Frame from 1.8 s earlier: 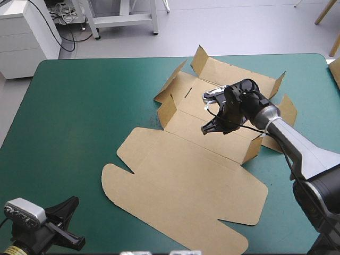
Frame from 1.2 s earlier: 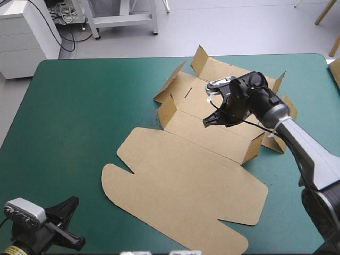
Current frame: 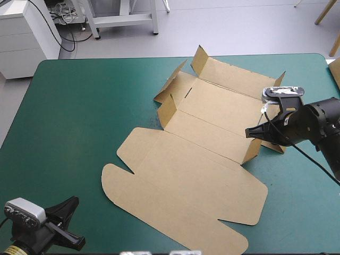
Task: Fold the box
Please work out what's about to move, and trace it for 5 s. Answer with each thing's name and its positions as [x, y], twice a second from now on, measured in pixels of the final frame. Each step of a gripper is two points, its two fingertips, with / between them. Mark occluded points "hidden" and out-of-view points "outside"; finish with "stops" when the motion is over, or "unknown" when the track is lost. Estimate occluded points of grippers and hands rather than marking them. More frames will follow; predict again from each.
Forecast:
brown cardboard box: [201, 150] [201, 150] [201, 150] [201, 150] [201, 150] [201, 151] [201, 153] [205, 154] [221, 157] [213, 162] [200, 167]
right gripper: [256, 132]/[263, 133] [253, 135]/[262, 139] [251, 138]/[261, 146] [251, 138]/[260, 146] [250, 143]/[257, 146] [250, 146]/[255, 148] [250, 148]/[255, 149] [254, 148]/[257, 149] [262, 134]/[265, 134] [238, 124]/[241, 122] [213, 120]/[216, 117]

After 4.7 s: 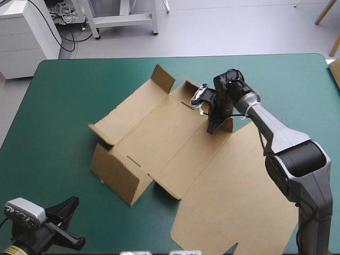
brown cardboard box: [202, 166] [198, 168] [193, 169] [189, 170] stops
left gripper: [73, 197]/[78, 199] [74, 197]/[78, 199] [74, 197]/[78, 200] [74, 198]/[79, 200] [74, 198]/[79, 200] [75, 197]/[79, 200] [76, 197]/[84, 201] [74, 193]/[93, 201] [81, 168]/[98, 176] [105, 142]/[116, 150] [97, 133]/[103, 142]
right gripper: [219, 121]/[222, 119] [208, 118]/[211, 115] [197, 116]/[199, 112] [187, 113]/[189, 108] [216, 95]/[220, 89] [270, 151]/[273, 146] [279, 191]/[282, 189] [279, 201]/[283, 199] stops

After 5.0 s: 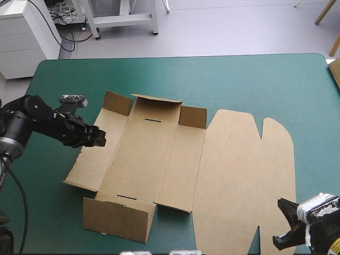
brown cardboard box: [189, 170] [189, 170] [189, 170] [190, 170] [193, 170] [193, 169] [187, 165] [183, 163] [188, 169] [194, 175] [195, 178]
left gripper: [99, 133]/[105, 142] [78, 139]/[83, 140] [81, 147]/[87, 146] [89, 153]/[94, 152] [99, 157]/[104, 157] [109, 156]/[112, 156] [117, 131]/[120, 132] [127, 112]/[129, 115] [145, 117]/[148, 120] [164, 122]/[166, 126] [170, 127]/[171, 131]

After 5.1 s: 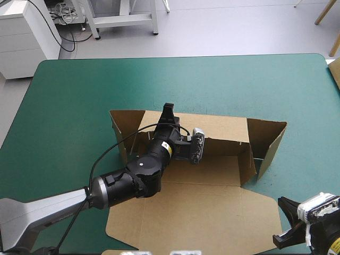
brown cardboard box: [195, 178] [190, 182] [190, 182] [190, 182] [190, 182] [190, 181] [190, 181] [186, 181] stops
right gripper: [278, 200]/[282, 198] [271, 204]/[288, 195] [267, 170]/[283, 162] [263, 135]/[278, 129] [254, 102]/[267, 100] [252, 104]/[263, 105] [247, 119]/[258, 121] [244, 139]/[257, 143] [247, 162]/[254, 162] [236, 169]/[243, 169] [235, 162]/[243, 164]

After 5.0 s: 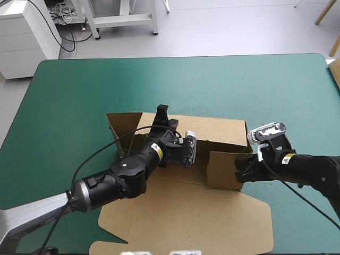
brown cardboard box: [184, 180] [186, 180] [187, 180] [185, 180] [185, 178] [186, 174] [199, 168] [203, 164] [203, 161] [203, 163] [203, 164]
left gripper: [168, 129]/[169, 133] [168, 129]/[169, 133] [168, 129]/[169, 133] [167, 128]/[168, 132] [179, 127]/[174, 138] [175, 124]/[164, 137] [157, 103]/[151, 126] [109, 114]/[116, 115] [92, 153]/[100, 157] [66, 186]/[70, 188] [64, 186]/[67, 188]
right gripper: [235, 161]/[243, 164] [231, 164]/[241, 163] [229, 157]/[241, 157] [229, 157]/[237, 157] [229, 151]/[234, 151] [227, 137]/[232, 136] [241, 123]/[246, 123] [241, 114]/[246, 114] [234, 111]/[239, 110] [232, 111]/[238, 111] [229, 104]/[238, 103]

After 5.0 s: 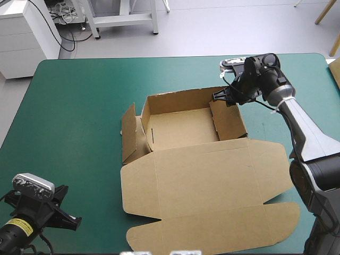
brown cardboard box: [203, 164] [203, 164] [203, 164] [203, 164] [208, 162] [217, 140] [218, 135] [219, 136] [217, 134] [214, 133] [210, 132]
left gripper: [64, 186]/[67, 188] [64, 186]/[68, 188] [66, 187]/[69, 189] [66, 188]/[70, 189] [66, 188]/[70, 190] [66, 188]/[76, 192] [68, 180]/[93, 191] [57, 164]/[82, 166] [90, 136]/[106, 143] [117, 113]/[125, 123] [125, 108]/[129, 116]
right gripper: [228, 105]/[237, 104] [238, 91]/[247, 92] [234, 98]/[242, 99] [230, 123]/[243, 121] [238, 119]/[245, 118] [261, 94]/[266, 93] [266, 90]/[271, 89] [266, 91]/[271, 90] [264, 89]/[270, 88] [261, 88]/[266, 87] [254, 87]/[259, 86]

